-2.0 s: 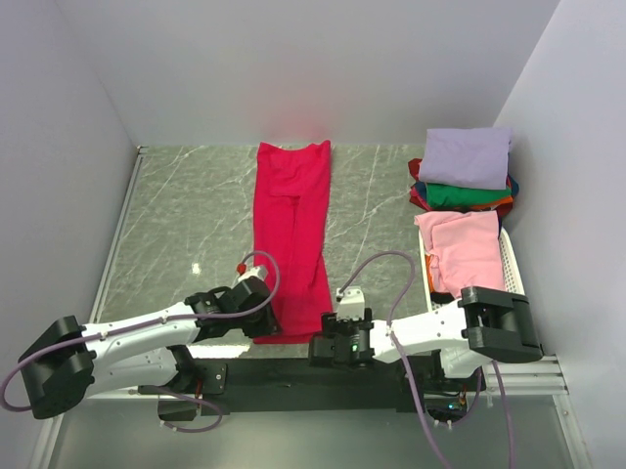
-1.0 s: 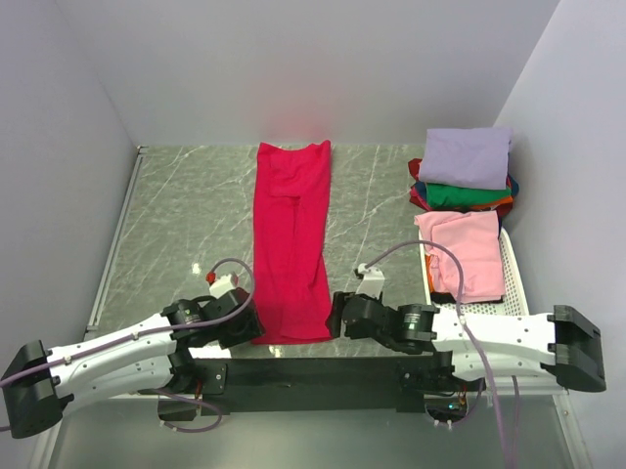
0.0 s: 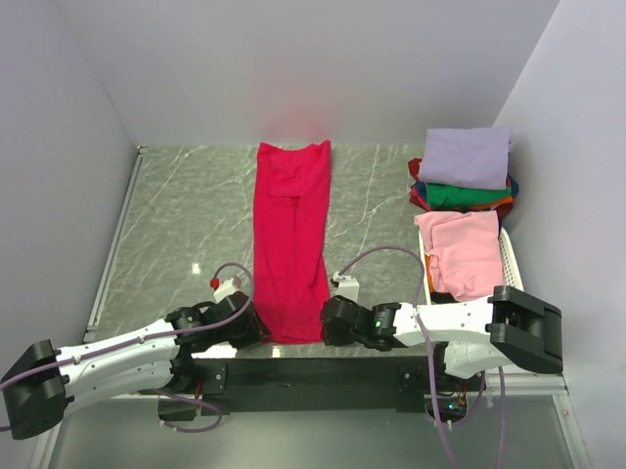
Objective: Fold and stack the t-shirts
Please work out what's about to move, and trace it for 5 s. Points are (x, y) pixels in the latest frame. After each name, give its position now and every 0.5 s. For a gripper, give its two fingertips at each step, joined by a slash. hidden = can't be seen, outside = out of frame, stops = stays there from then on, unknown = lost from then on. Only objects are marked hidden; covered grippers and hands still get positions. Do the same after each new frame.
red t-shirt: (292, 242) (292, 242) (293, 245) (299, 260) (299, 249) (299, 236) (298, 225) (298, 220) (298, 220) (299, 222) (299, 226)
robot's left gripper: (260, 338)/(269, 333) (257, 340)/(266, 336) (262, 340)/(262, 340) (263, 355)/(263, 355) (279, 333)/(279, 333) (266, 280)/(266, 280) (266, 237)/(266, 237) (267, 226)/(267, 226) (248, 215)/(268, 208) (274, 250)/(294, 244) (282, 268)/(301, 263)
robot's right gripper: (322, 335)/(328, 334) (326, 336)/(331, 335) (330, 336)/(330, 336) (342, 358)/(342, 358) (335, 328)/(335, 328) (329, 275)/(329, 275) (329, 239)/(329, 239) (327, 221)/(327, 221) (322, 218)/(337, 217) (303, 214)/(316, 213) (311, 217)/(324, 216)

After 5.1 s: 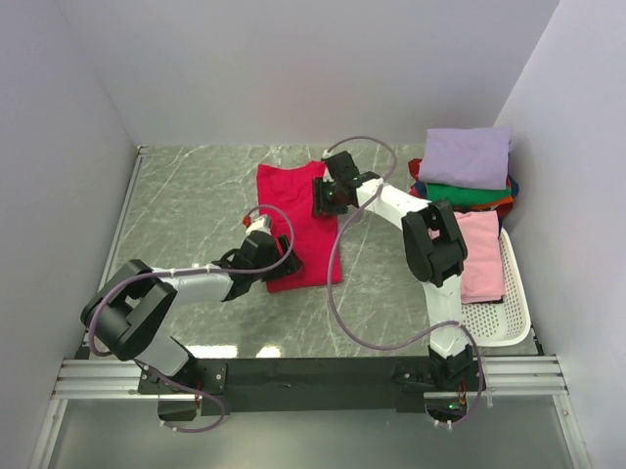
red t-shirt: (299, 227) (298, 229) (298, 229) (298, 229) (297, 229) (296, 230) (302, 235) (310, 256) (313, 277) (315, 285) (316, 277)
robot's left gripper: (282, 269)/(302, 264) (277, 260)/(299, 254) (251, 292)/(275, 283) (254, 291)/(277, 282) (262, 293)/(275, 287) (268, 294)/(271, 293) (273, 292)/(273, 292) (277, 318)/(277, 318) (282, 342)/(282, 342) (288, 331)/(288, 331) (292, 299)/(292, 299)
robot's right gripper: (313, 215)/(325, 214) (330, 222)/(344, 221) (328, 264)/(342, 262) (331, 279)/(345, 277) (326, 285)/(340, 283) (328, 286)/(333, 285) (330, 287)/(330, 287) (342, 317)/(342, 317) (348, 340)/(348, 340) (349, 333)/(349, 333) (357, 298)/(357, 298)

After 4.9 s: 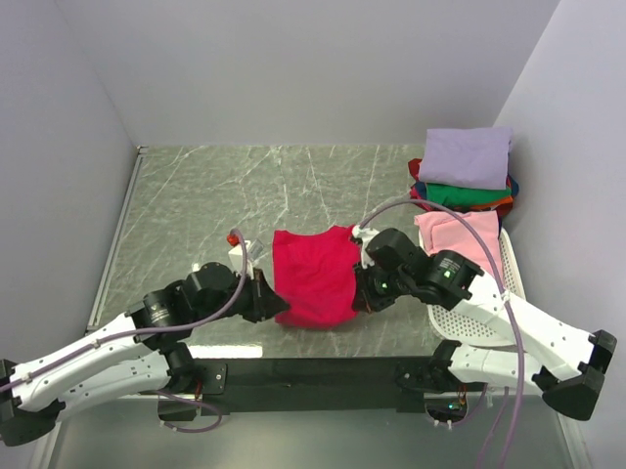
red t-shirt: (316, 278) (318, 274) (320, 270) (320, 267) (320, 264) (320, 263) (322, 262) (317, 260) stops
robot's left gripper: (289, 305)/(289, 305) (288, 267)/(288, 267) (284, 244)/(284, 244) (284, 239)/(284, 239) (256, 217)/(280, 212) (294, 233)/(315, 232) (316, 266)/(336, 267) (313, 269)/(333, 271) (294, 260)/(317, 263) (276, 267)/(299, 268) (280, 263)/(303, 263)
robot's right gripper: (354, 306)/(354, 306) (355, 274)/(355, 274) (346, 244)/(346, 244) (344, 239)/(344, 239) (343, 218)/(359, 216) (336, 235)/(347, 234) (331, 233)/(342, 232) (342, 229)/(360, 229) (339, 249)/(358, 251) (340, 253)/(356, 259) (318, 253)/(334, 257)

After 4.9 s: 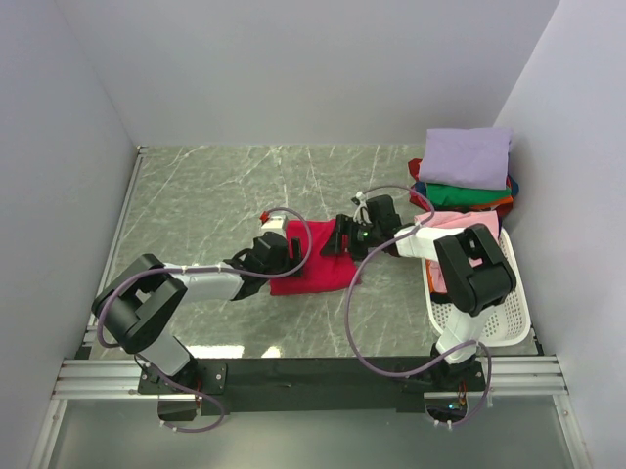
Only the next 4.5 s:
red t-shirt: (314, 257) (312, 255) (328, 228) (379, 169) (427, 147) (459, 143) (465, 154) (467, 158) stops
robot's left gripper: (280, 263)/(303, 263) (279, 264)/(302, 264) (251, 245)/(276, 242) (249, 247)/(274, 244) (249, 250)/(273, 246) (248, 254)/(273, 250) (249, 254)/(273, 251) (249, 254)/(273, 251) (247, 253)/(271, 250) (240, 249)/(265, 244)
robot's right gripper: (321, 253)/(337, 257) (325, 258)/(326, 258) (341, 215)/(342, 215) (381, 157)/(383, 157) (436, 127)/(438, 127) (478, 133)/(480, 134) (477, 146)/(492, 151) (477, 151)/(506, 162) (497, 154)/(528, 170) (442, 198)/(470, 208)

